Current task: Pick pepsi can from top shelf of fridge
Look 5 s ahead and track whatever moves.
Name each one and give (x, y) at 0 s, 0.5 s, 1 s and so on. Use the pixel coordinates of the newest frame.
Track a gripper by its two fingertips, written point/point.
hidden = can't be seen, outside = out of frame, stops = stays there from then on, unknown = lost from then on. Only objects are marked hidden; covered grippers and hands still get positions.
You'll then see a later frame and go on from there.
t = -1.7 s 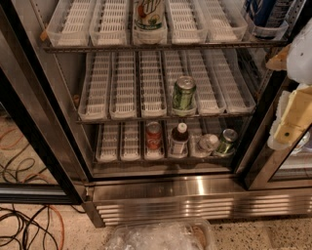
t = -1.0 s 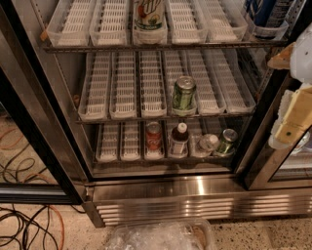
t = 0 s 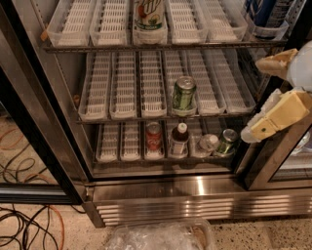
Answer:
robot gripper with yellow fingers: (245, 136)/(257, 64) (219, 134)/(242, 62) (193, 132)/(226, 61) (177, 128)/(220, 58) (172, 125)/(219, 58) (170, 124)/(227, 71) (168, 123)/(234, 84) (200, 117)/(268, 102) (205, 116)/(277, 102) (209, 115)/(288, 95) (216, 112)/(309, 83)

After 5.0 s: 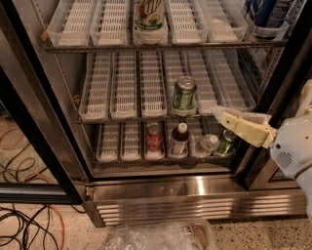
robot gripper with yellow fingers: (216, 112)/(309, 83) (218, 111)/(310, 80) (220, 109)/(310, 78) (222, 101)/(310, 73) (223, 92)/(310, 69) (224, 86)/(310, 66) (223, 82)/(310, 65) (222, 75)/(310, 62) (222, 70)/(310, 59) (220, 68)/(310, 57) (213, 62)/(309, 52)

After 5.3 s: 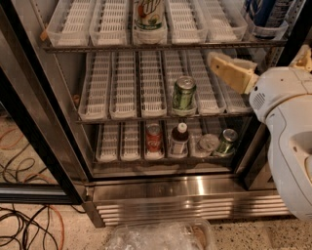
robot gripper with yellow fingers: (210, 58)/(306, 47) (211, 45)/(305, 36) (213, 30)/(304, 19) (217, 26)/(298, 17) (227, 22)/(285, 15) (226, 21)/(287, 15) (229, 20)/(290, 14) (241, 16)/(285, 11) (239, 16)/(290, 12) (239, 14)/(295, 11) (244, 7)/(299, 6)

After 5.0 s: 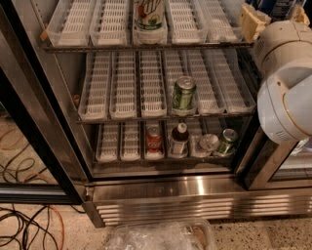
robot gripper with yellow fingers: (244, 7)/(299, 6) (245, 4)/(297, 5) (244, 4)/(295, 5) (243, 4)/(294, 5) (243, 4)/(294, 5) (243, 4)/(294, 5) (244, 4)/(294, 5) (254, 2)/(294, 5) stops

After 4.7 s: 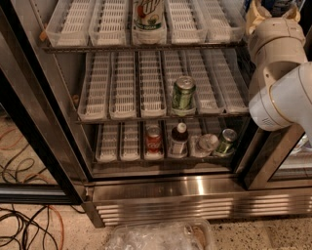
blue Pepsi can: (272, 9) (272, 8) (272, 9) (272, 11) (273, 13) (272, 16) (269, 18) (266, 24) (265, 34) (265, 41) (253, 43)
robot gripper with yellow fingers: (255, 1)/(293, 4) (254, 0)/(295, 2) (254, 1)/(295, 3) (253, 4)/(296, 5) (252, 6)/(297, 7) (249, 10)/(295, 8) (245, 17)/(293, 9) (241, 29)/(289, 13) (240, 45)/(287, 23) (241, 54)/(288, 29) (229, 59)/(274, 30)

